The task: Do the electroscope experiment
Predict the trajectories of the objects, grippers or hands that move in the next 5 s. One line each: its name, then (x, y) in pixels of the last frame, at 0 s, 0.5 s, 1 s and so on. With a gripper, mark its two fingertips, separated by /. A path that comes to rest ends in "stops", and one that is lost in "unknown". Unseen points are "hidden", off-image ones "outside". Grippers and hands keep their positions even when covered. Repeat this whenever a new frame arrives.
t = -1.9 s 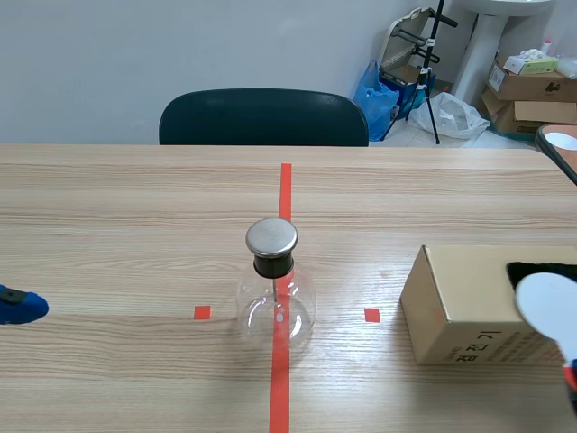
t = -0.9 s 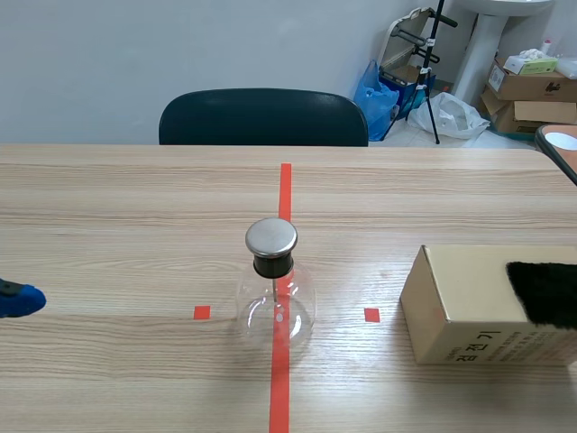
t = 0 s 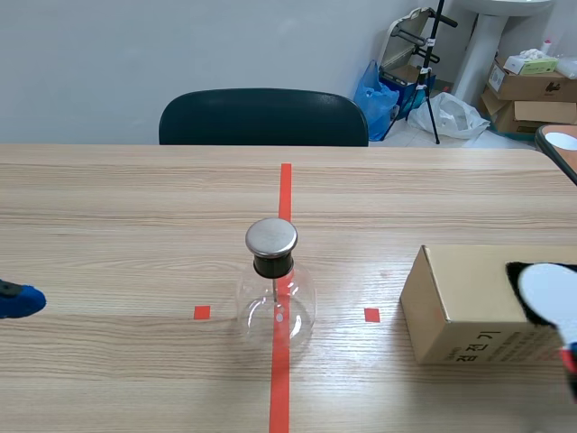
white round paddle: (554, 300) (551, 306) (575, 297) (575, 300) (561, 308) (566, 306) (568, 310) (573, 306) (575, 292) (551, 233) (520, 164)
robot's left gripper: (40, 314)/outside (41, 313)/outside (41, 313)/outside (41, 313)/outside (41, 313)/outside (41, 313)/outside (41, 313)/outside (41, 313)/outside (41, 313)/outside (40, 323)/outside (5, 315)/(5, 315)
robot's right gripper: (571, 363)/(572, 362) outside outside (567, 374)/(568, 373) outside (566, 381)/(567, 380) outside outside outside outside (527, 207)/(528, 205)

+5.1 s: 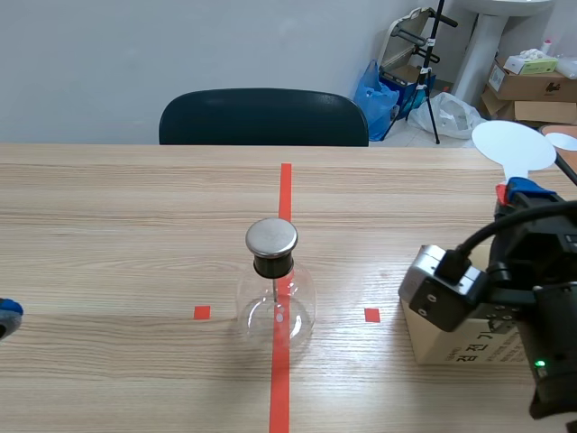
white round paddle: (514, 151) (460, 170) (406, 190) (382, 211) (392, 215) (390, 202) (390, 203) (390, 203) (390, 204) (388, 204) (384, 203)
robot's left gripper: (17, 318)/(17, 318) (153, 321)/(153, 321) (202, 309)/(202, 309) (224, 315)/(224, 315) stops
robot's right gripper: (510, 197)/(511, 195) (438, 189)/(438, 188) (371, 220)/(372, 219) (375, 268)/(376, 266) (388, 263)/(389, 262) (381, 245)/(382, 244) (383, 246)/(384, 245) (383, 247)/(384, 245) (383, 247)/(384, 245) (382, 247)/(383, 245) (376, 247)/(376, 246)

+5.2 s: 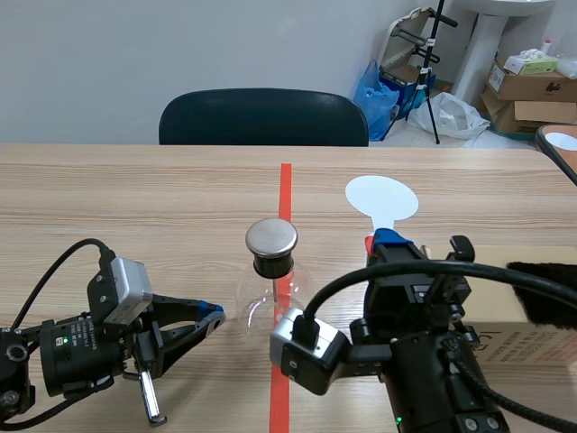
white round paddle: (382, 203) (383, 204) (377, 209) (327, 219) (279, 228) (272, 230) (272, 230) (285, 226) (368, 214) (395, 212) (366, 215)
robot's right gripper: (376, 247)/(377, 246) (376, 247)/(377, 246) (384, 255)/(385, 254) (328, 263)/(328, 262) (285, 280)/(285, 279) (285, 280)/(285, 279) (285, 280)/(285, 279) (289, 278)/(289, 277) (372, 255)/(373, 253) (405, 253)/(406, 252) (371, 255)/(372, 254)

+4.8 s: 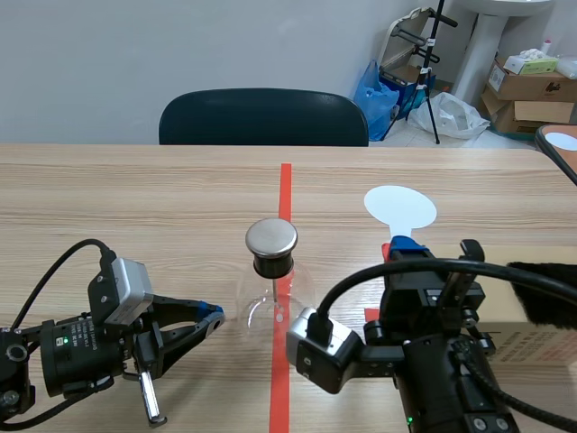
white round paddle: (400, 212) (314, 218) (269, 232) (269, 232) (277, 229) (340, 219) (399, 213) (410, 213) stops
robot's right gripper: (395, 254)/(395, 252) (318, 266)/(319, 265) (282, 282)/(282, 281) (282, 282)/(282, 281) (282, 282)/(282, 281) (346, 259)/(346, 258) (400, 254)/(401, 252) stops

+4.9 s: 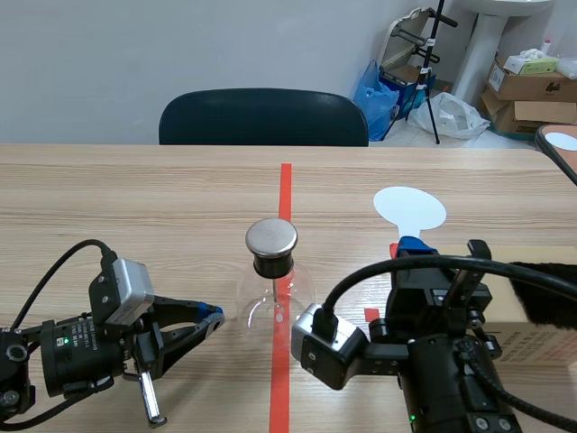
white round paddle: (409, 213) (409, 213) (409, 213) (409, 213) (409, 213) (408, 213) (386, 215) (311, 224) (279, 229) (276, 230) (273, 231)
robot's right gripper: (404, 254)/(405, 252) (404, 254)/(405, 252) (404, 254)/(405, 252) (404, 254)/(405, 252) (404, 254)/(405, 252) (404, 254)/(405, 252) (382, 254)/(383, 253) (307, 271)/(307, 270) (284, 281)/(284, 280) stops

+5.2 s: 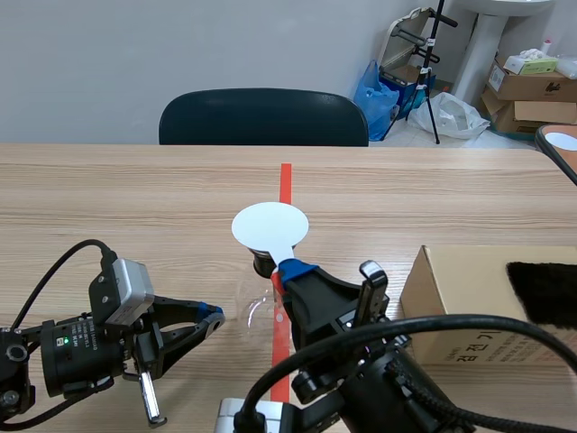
white round paddle: (271, 231) (271, 231) (271, 232) (271, 232) (271, 232) (277, 230) (284, 227) (339, 220) (408, 214) (398, 214) (384, 213)
robot's right gripper: (284, 281)/(284, 280) (284, 281)/(284, 280) (284, 282)/(284, 280) (284, 282)/(284, 280) (284, 282)/(284, 280) (284, 282)/(284, 280) (284, 282)/(284, 280) (346, 260)/(347, 259) (404, 254)/(405, 253) (411, 254)/(412, 253) (347, 260)/(348, 258)

